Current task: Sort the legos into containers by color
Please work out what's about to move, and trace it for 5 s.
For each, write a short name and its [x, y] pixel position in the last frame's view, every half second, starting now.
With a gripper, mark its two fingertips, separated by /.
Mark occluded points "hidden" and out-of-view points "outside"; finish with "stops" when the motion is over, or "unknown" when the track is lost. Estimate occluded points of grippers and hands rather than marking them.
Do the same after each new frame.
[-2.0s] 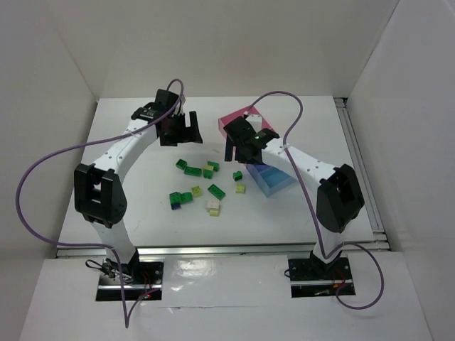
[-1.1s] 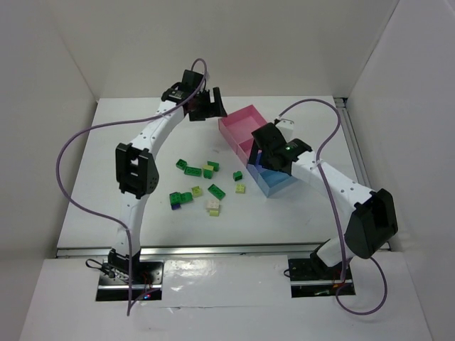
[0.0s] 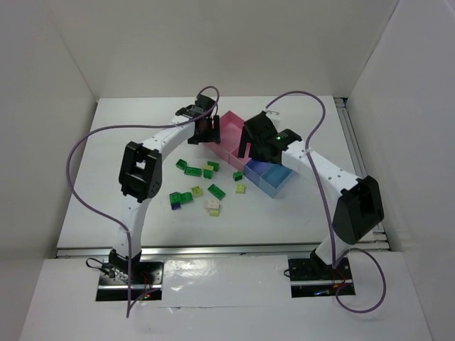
cream lego brick: [213, 205] [213, 205] [213, 205] [213, 205] hidden [225, 170] [227, 171] [227, 171] [229, 167] [246, 154] [275, 152]
lime lego brick: [214, 212] [214, 212] [214, 212] [213, 210] [214, 198] [220, 175] hidden hidden hidden hidden [225, 147]
robot's left gripper: [198, 143]/[215, 142] [178, 145]/[199, 143] [151, 174]/[173, 168] [151, 172]/[173, 166] [154, 169]/[175, 163] [186, 162]/[203, 167] [212, 165]/[225, 176] [215, 167]/[223, 175] [220, 168]/[223, 171] [220, 165]/[223, 168] [221, 144]/[225, 144]
robot's right gripper: [245, 154]/[268, 158] [232, 153]/[254, 154] [221, 205]/[241, 199] [210, 208]/[223, 197] [212, 204]/[219, 199] [224, 172]/[230, 171] [222, 170]/[226, 172] [221, 169]/[225, 171] [224, 167]/[228, 170] [240, 147]/[245, 150] [271, 149]/[278, 152]

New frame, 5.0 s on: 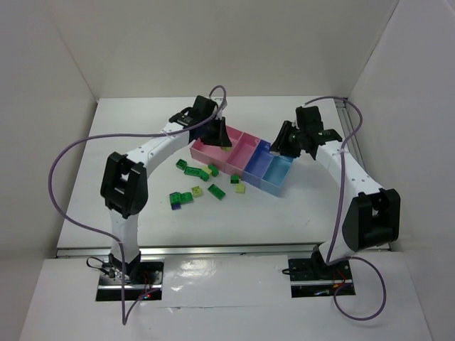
cream lego brick: [274, 152] [281, 164] [276, 173] [273, 178] hidden hidden [273, 178] [273, 178] hidden hidden hidden
lime lego brick: [240, 188] [240, 188] [240, 188] [240, 188] hidden hidden hidden hidden [219, 138] stops
robot's left gripper: [221, 144]/[225, 144] [214, 141]/[218, 141] [204, 140]/[220, 140] [157, 167]/[175, 162] [161, 184]/[179, 178] [161, 186]/[180, 182] [163, 184]/[180, 182] [165, 185]/[184, 184] [160, 183]/[178, 179] [156, 181]/[174, 177] [148, 176]/[166, 171]
robot's right gripper: [271, 149]/[278, 152] [278, 161]/[287, 165] [273, 161]/[289, 165] [232, 183]/[249, 180] [233, 196]/[247, 195] [232, 187]/[240, 187] [217, 145]/[224, 144] [221, 151]/[231, 150] [210, 187]/[225, 178] [215, 199]/[223, 193] [217, 182]/[223, 178]

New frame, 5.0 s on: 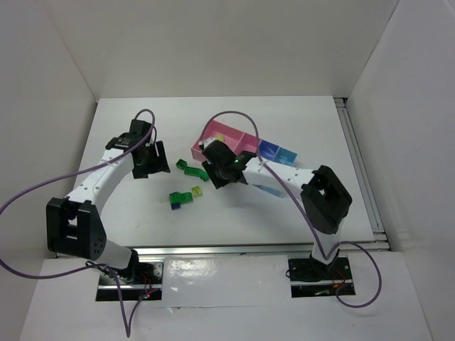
cream lego brick: hidden [274, 178] [274, 178] hidden hidden hidden hidden [278, 168] hidden hidden hidden
small green lego brick: hidden [232, 178] [232, 178] hidden hidden hidden hidden hidden hidden hidden [241, 153]
robot's left gripper: [148, 176]/[166, 171] [147, 171]/[165, 167] [147, 171]/[166, 166] [149, 183]/[167, 177] [150, 182]/[168, 176] [151, 182]/[169, 176] [152, 182]/[169, 176] [151, 181]/[170, 175] [150, 185]/[170, 179] [150, 186]/[170, 179] [148, 192]/[167, 184]
robot's right gripper: [217, 182]/[223, 178] [246, 148]/[255, 147] [241, 142]/[253, 140] [216, 179]/[233, 174] [224, 186]/[241, 186] [237, 175]/[244, 176] [236, 160]/[244, 161] [241, 142]/[252, 144] [237, 145]/[248, 145] [195, 185]/[209, 177] [191, 194]/[204, 187]

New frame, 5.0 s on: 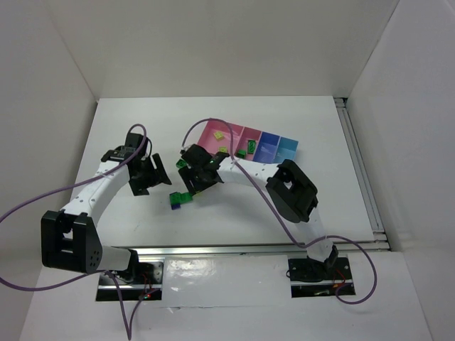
lime lego brick: [196, 191] hidden hidden hidden [216, 132] [216, 132] [216, 132] [216, 132] [216, 132] hidden [216, 132]
small green lego brick: [181, 164] [181, 164] [181, 164] [181, 164] [181, 164] [181, 164] [180, 165] hidden hidden [252, 145] [252, 145]
robot's left gripper: [148, 192]/[167, 184] [149, 191]/[167, 182] [154, 196]/[174, 187] [162, 174]/[180, 166] [169, 165]/[185, 158] [175, 171]/[187, 164] [178, 166]/[182, 164] [219, 134]/[223, 133] [239, 146]/[249, 144] [222, 139]/[238, 137] [141, 173]/[157, 164]
robot's right gripper: [191, 193]/[204, 187] [196, 190]/[203, 187] [214, 143]/[222, 142] [217, 138]/[227, 137] [231, 140]/[241, 140] [232, 145]/[243, 144] [232, 145]/[243, 145] [253, 136]/[266, 137] [280, 130]/[294, 135] [251, 144]/[269, 145] [186, 202]/[197, 190]

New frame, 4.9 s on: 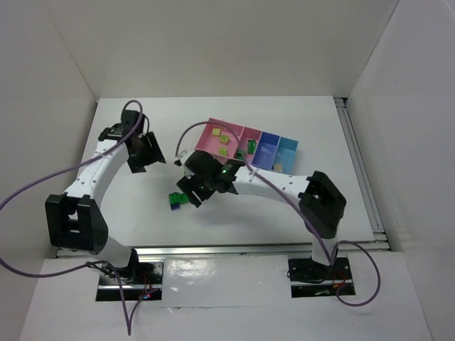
stepped green lego stack: [181, 198] [180, 198] [178, 198] [195, 187] [201, 179] [216, 182] [218, 181] [215, 181] [217, 177] [222, 169] [221, 168]
dark blue lego brick: [176, 205] [175, 204] [169, 200] [185, 186] [192, 178] [206, 181] [208, 180] [206, 178] [210, 173] [214, 164] [214, 162]
robot's left gripper: [146, 169]/[162, 162] [132, 179]/[146, 168] [135, 179]/[148, 169] [147, 177]/[160, 167] [175, 171]/[184, 164] [173, 168]/[183, 161] [167, 173]/[182, 165] [184, 172]/[194, 165] [195, 168]/[201, 164] [192, 177]/[201, 169] [203, 171]/[210, 162]
robot's right gripper: [192, 201]/[203, 189] [174, 206]/[182, 192] [176, 201]/[180, 195] [194, 190]/[200, 185] [200, 178]/[205, 176] [216, 182]/[222, 178] [219, 183]/[225, 180] [216, 181]/[219, 180] [220, 177]/[221, 177] [221, 168]/[228, 168] [219, 167]/[226, 166]

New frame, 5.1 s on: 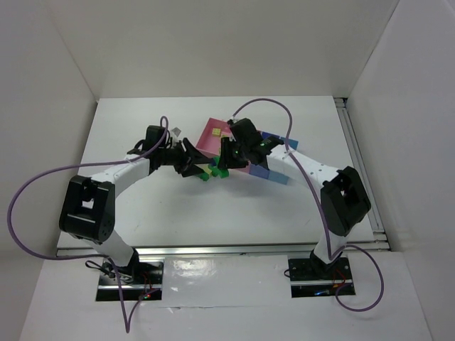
stepped green lego stack: [221, 168] [221, 167] [221, 166] [226, 164] [238, 176] [237, 187] [235, 193] stops
dark blue lego brick: [213, 162] [213, 162] [212, 161] [212, 156] [215, 140] [222, 137] [243, 138] [261, 142] [264, 146] [266, 149] [267, 150]
robot's left gripper: [204, 171]/[210, 163] [211, 165]/[213, 161] [212, 164]/[212, 164] [207, 164]/[207, 164] [210, 140]/[210, 140] [213, 144]/[213, 144] [238, 141]/[238, 141] [260, 138]/[260, 138] [258, 146]/[269, 141] [244, 141]/[257, 137] [188, 153]/[200, 146]
robot's right gripper: [219, 166]/[226, 166] [218, 168]/[225, 167] [219, 166]/[226, 166] [222, 161]/[229, 161] [239, 177]/[247, 177] [230, 187]/[242, 186] [271, 144]/[284, 148] [289, 146]/[303, 151] [293, 149]/[306, 154] [270, 161]/[285, 163] [237, 196]/[249, 189]

